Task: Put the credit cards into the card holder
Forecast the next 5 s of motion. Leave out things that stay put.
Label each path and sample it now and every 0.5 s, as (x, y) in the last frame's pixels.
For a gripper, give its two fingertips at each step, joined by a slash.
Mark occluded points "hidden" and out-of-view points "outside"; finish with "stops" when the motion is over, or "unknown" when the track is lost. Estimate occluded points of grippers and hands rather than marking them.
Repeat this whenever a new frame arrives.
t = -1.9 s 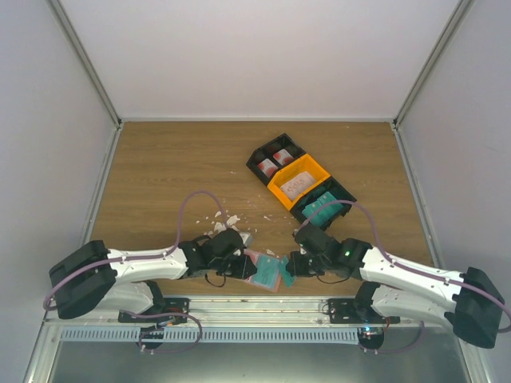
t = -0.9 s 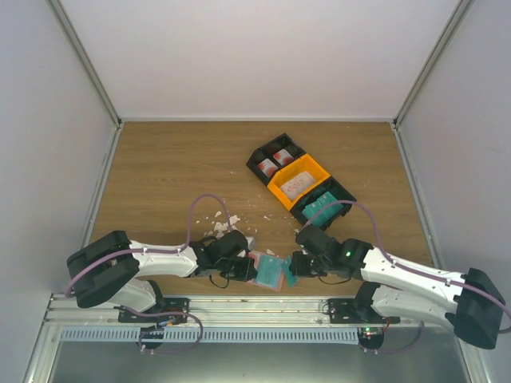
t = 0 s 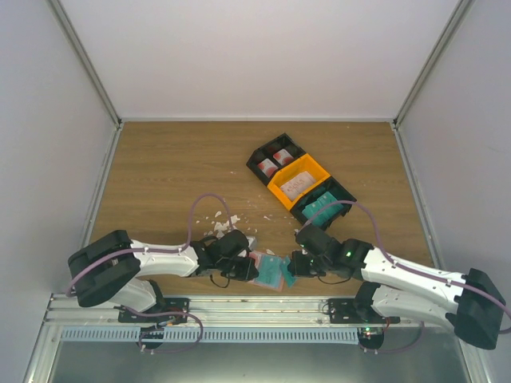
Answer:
pink card holder: (259, 269) (259, 269) (257, 267) (255, 266) (254, 266) (256, 265) (261, 264) (266, 263) (266, 262) (264, 259) (263, 256)
teal credit card: (288, 271) (287, 271) (278, 266) (264, 261) (261, 255) (267, 255) (271, 257) (274, 258) (273, 261) (269, 259) (265, 256)
robot's left gripper: (256, 274)/(258, 275) (259, 274)/(259, 275) (250, 266)/(256, 267) (235, 254)/(244, 255) (231, 248)/(243, 249) (227, 263)/(239, 264) (233, 271)/(240, 271) (241, 273)/(246, 274) stops
robot's right gripper: (289, 268)/(289, 268) (289, 268)/(289, 268) (280, 263)/(280, 263) (262, 257)/(262, 257) (260, 252)/(261, 252) (269, 252)/(269, 252) (272, 253)/(272, 254) (276, 254)/(276, 254) (275, 260)/(275, 260) (272, 257)/(272, 257) (268, 252)/(268, 252)

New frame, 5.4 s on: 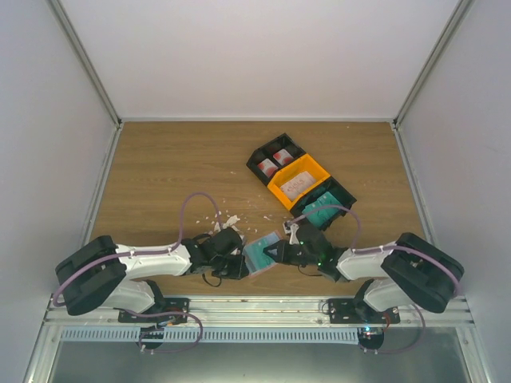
robot's right gripper: (265, 250)/(265, 250) (265, 250)/(265, 250) (271, 249)/(271, 249) (265, 249)/(265, 249) (263, 247)/(263, 247) (262, 244)/(263, 244) (261, 246)/(262, 246) (263, 244)/(263, 244) (260, 245)/(260, 245) (261, 243)/(261, 243) (262, 241)/(262, 240)

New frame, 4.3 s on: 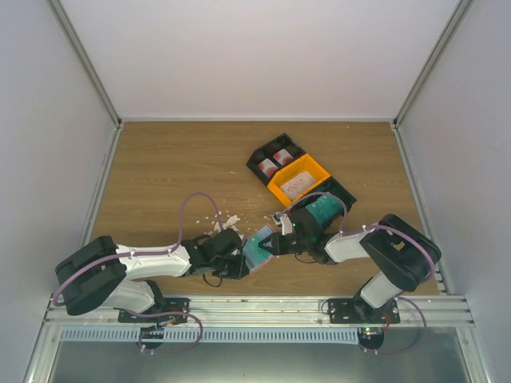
robot's left gripper: (245, 271)/(248, 271) (245, 271)/(248, 271) (245, 271)/(248, 271) (245, 270)/(248, 271) (244, 270)/(248, 270) (242, 269)/(247, 269) (232, 268)/(242, 268) (239, 262)/(248, 262) (239, 258)/(249, 258) (227, 251)/(241, 250) (221, 242)/(238, 241)
robot's right gripper: (260, 245)/(261, 245) (261, 242)/(262, 242) (262, 239)/(263, 239) (260, 240)/(261, 240) (257, 244)/(259, 244) (254, 247)/(263, 245) (258, 240)/(271, 237) (250, 247)/(263, 244) (261, 231)/(278, 229) (274, 233)/(292, 231) (268, 215)/(286, 214)

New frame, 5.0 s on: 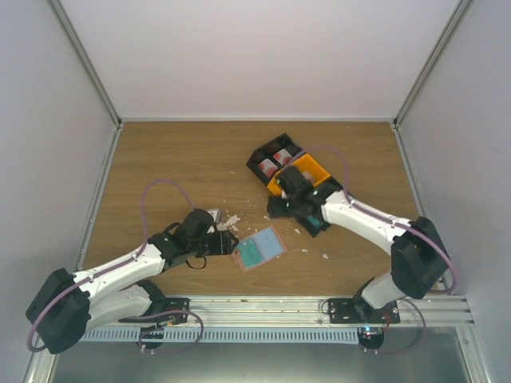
white floral credit card: (297, 184) (297, 184) (297, 184) (297, 184) (297, 184) (299, 184) (298, 182) (297, 166) (289, 179) (285, 182) (290, 169)
robot's left gripper: (221, 242)/(238, 241) (235, 221)/(251, 218) (255, 206)/(267, 203) (270, 198)/(279, 195) (275, 195)/(280, 194) (276, 195)/(281, 193) (276, 195)/(282, 193) (270, 187)/(281, 185) (266, 187)/(280, 188) (282, 188)/(288, 189) (295, 171)/(296, 171)
robot's right gripper: (268, 208)/(287, 207) (292, 169)/(305, 165) (284, 184)/(297, 179) (284, 188)/(291, 185) (288, 186)/(292, 184) (286, 191)/(290, 189) (290, 189)/(291, 188) (298, 160)/(298, 160) (293, 179)/(294, 179) (288, 183)/(288, 183) (302, 163)/(305, 163)

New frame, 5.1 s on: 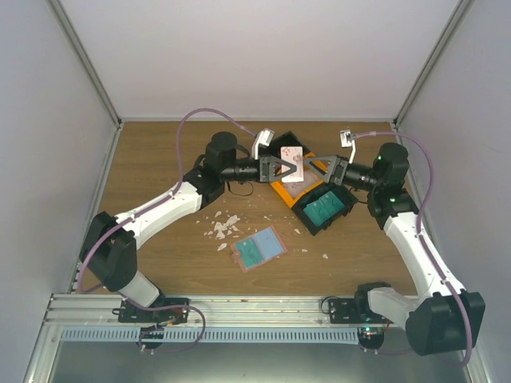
white floral credit card: (292, 164) (293, 166) (293, 167) (290, 165) (287, 161) (285, 157) (287, 162) (281, 164) (280, 164) (278, 167) (277, 168)
robot's left gripper: (295, 169)/(295, 169) (297, 172)/(297, 172) (296, 172)/(296, 173) (294, 173)/(295, 173) (292, 167)/(293, 167) (290, 164)/(290, 164) (290, 168)/(290, 167) (283, 169)/(283, 170) (283, 170)/(283, 170) (282, 173)/(282, 173) (281, 176)/(280, 176)
robot's right gripper: (305, 161)/(307, 160) (304, 171)/(305, 170) (305, 179)/(306, 177) (302, 180)/(302, 178) (298, 173)/(298, 172) (294, 169)/(294, 169) (291, 174)/(290, 173) (296, 177)/(295, 173) (292, 183)/(290, 177) stops

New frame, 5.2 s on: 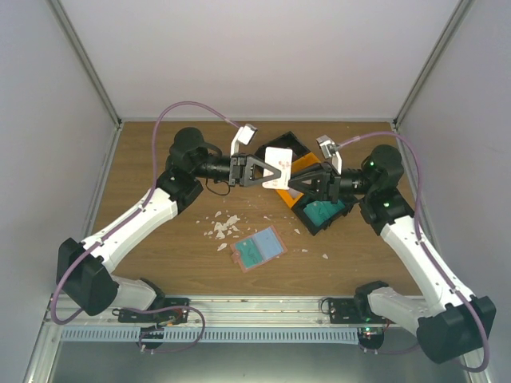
white floral credit card: (277, 168) (275, 167) (275, 168) (274, 164) (274, 159) (272, 158) (269, 156) (270, 158) (273, 165) stops
robot's left gripper: (280, 175)/(280, 176) (279, 174)/(279, 174) (278, 176)/(278, 176) (278, 173)/(278, 173) (278, 165)/(278, 165) (277, 165)/(277, 165) (273, 162)/(273, 163) (273, 163)/(273, 163) (275, 170)/(275, 170) stops
robot's right gripper: (289, 183)/(287, 179) (286, 181)/(286, 179) (286, 183)/(285, 179) (281, 182)/(281, 180) (277, 179)/(277, 177) (288, 168)/(290, 165) (284, 160)/(284, 158) (282, 160)/(281, 158) (285, 162)/(282, 157) (286, 161)/(285, 158) (284, 155)/(284, 153)

